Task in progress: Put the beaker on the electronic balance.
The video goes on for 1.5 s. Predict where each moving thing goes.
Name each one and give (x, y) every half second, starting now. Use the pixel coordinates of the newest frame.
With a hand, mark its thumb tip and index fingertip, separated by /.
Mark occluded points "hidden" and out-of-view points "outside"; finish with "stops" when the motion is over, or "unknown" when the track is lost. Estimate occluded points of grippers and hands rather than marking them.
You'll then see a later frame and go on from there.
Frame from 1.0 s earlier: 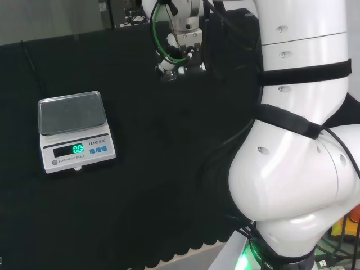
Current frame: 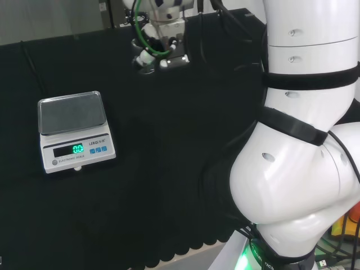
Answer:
clear glass beaker: (144, 56) (92, 76) (71, 94) (69, 102)
white robot hand: (137, 65)/(138, 48) (89, 87)/(89, 68) (68, 105)/(67, 85) (66, 112)/(64, 92)

